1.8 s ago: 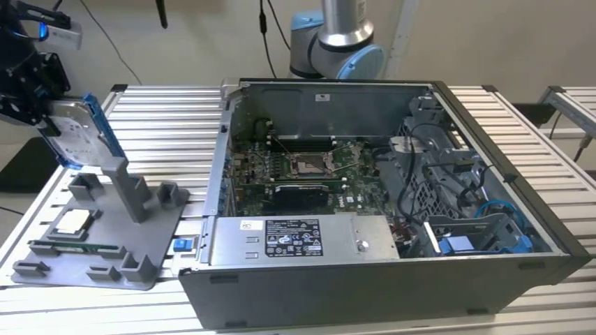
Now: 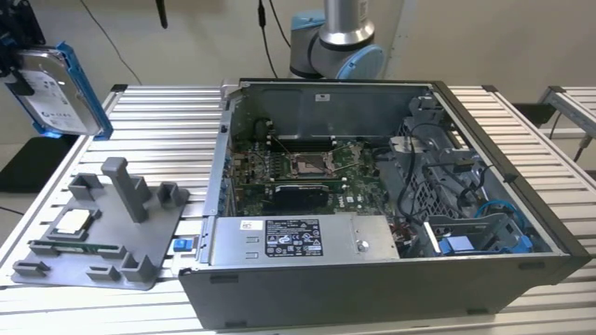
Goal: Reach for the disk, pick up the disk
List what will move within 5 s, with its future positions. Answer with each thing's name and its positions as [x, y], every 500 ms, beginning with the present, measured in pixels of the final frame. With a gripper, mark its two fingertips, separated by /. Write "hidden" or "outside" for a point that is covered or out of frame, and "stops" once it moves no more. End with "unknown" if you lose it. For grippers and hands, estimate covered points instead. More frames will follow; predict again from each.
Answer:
hard disk in blue caddy: [61, 93] [55, 86] [50, 77] [46, 71] [43, 66] [40, 61] [35, 52] [29, 42] [18, 23] stops
gripper: [36, 91]/[36, 91] [29, 81]/[29, 81] [24, 73]/[24, 73] [20, 67]/[20, 67] [17, 62]/[17, 62] [14, 57]/[14, 57] [9, 49]/[9, 49] [3, 38]/[3, 38] outside outside outside

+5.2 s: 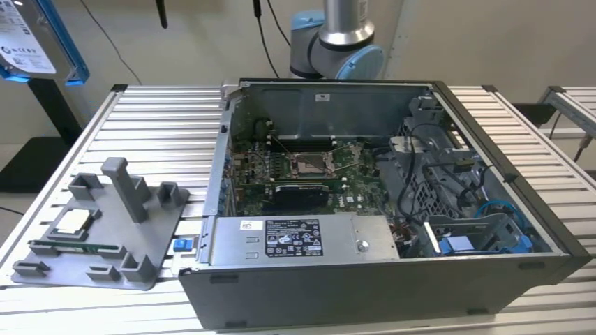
hard disk in blue caddy: [16, 20] [18, 20] [20, 20] [22, 20] [24, 20] [27, 20] [30, 20] [33, 20] [37, 20] [42, 20] [46, 20]
gripper: outside outside outside outside outside [2, 17]/[2, 17] [4, 17]/[4, 17] [8, 17]/[8, 17] [13, 18]/[13, 18] [18, 18]/[18, 18] [23, 18]/[23, 18]

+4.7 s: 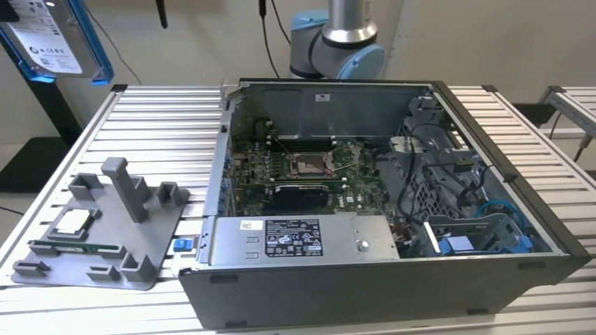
hard disk in blue caddy: [44, 20] [47, 20] [51, 20] [55, 20] [60, 20] [64, 20] [72, 20] [79, 20] [87, 20] [97, 20] [108, 21]
gripper: [20, 18]/[20, 18] [25, 18]/[25, 18] [29, 18]/[29, 18] [33, 18]/[33, 18] [37, 18]/[37, 18] [41, 18]/[41, 18] [45, 18]/[45, 18] [54, 18]/[54, 18] [64, 18]/[64, 18] [75, 18]/[75, 18] [87, 18]/[87, 18]

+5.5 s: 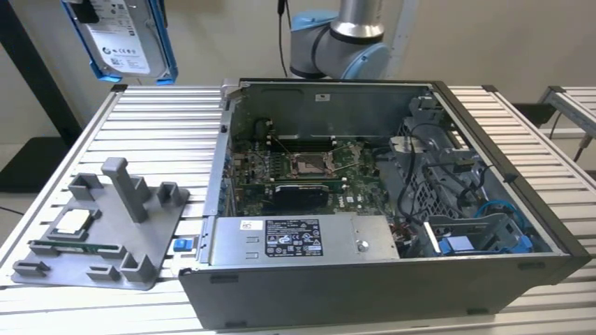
hard disk in blue caddy: [118, 21] [124, 21] [134, 21] [150, 21] [163, 21] [177, 21] [193, 21] [209, 21] [224, 21] [240, 21] [254, 21]
gripper: [96, 18]/[96, 18] [104, 18]/[104, 18] [116, 19]/[116, 19] [130, 19]/[130, 19] [142, 19]/[142, 19] [156, 19]/[156, 19] [175, 19]/[175, 19] [191, 19]/[191, 19] [207, 20]/[207, 20] [222, 20]/[222, 20] [237, 20]/[237, 20]

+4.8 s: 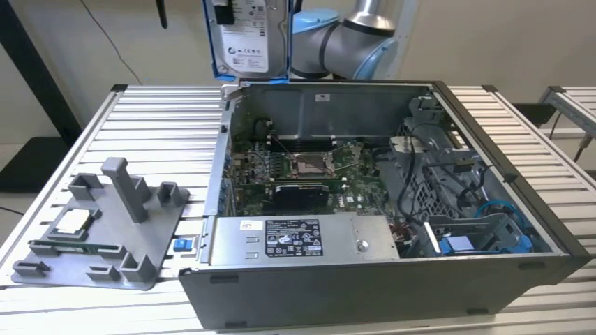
hard disk in blue caddy: [249, 21] [263, 21] [277, 21] [291, 21] [304, 21] [318, 21] [335, 21] [356, 21] [374, 21] [391, 21] [407, 21]
gripper: [231, 20]/[231, 20] [245, 20]/[245, 20] [259, 20]/[259, 20] [273, 21]/[273, 21] [288, 21]/[288, 21] [303, 21]/[303, 21] [320, 21]/[320, 21] [337, 21]/[337, 21] [354, 22]/[354, 22] [370, 22]/[370, 22] [386, 22]/[386, 22]

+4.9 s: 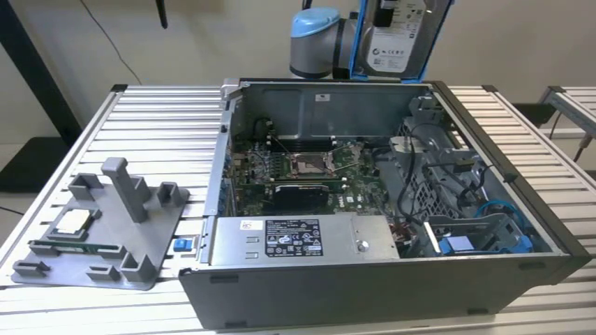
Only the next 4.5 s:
hard disk in blue caddy: [404, 21] [417, 21] [430, 22] [442, 22] [445, 23] [448, 23] [452, 24] [458, 29] [465, 35] [469, 39]
gripper: [383, 22]/[383, 22] [399, 22]/[399, 22] [414, 23]/[414, 23] [421, 23]/[421, 23] [421, 23]/[421, 23] [426, 23]/[426, 23] [428, 25]/[428, 25] [433, 31]/[433, 31] [439, 36]/[439, 36] [444, 42]/[444, 42]

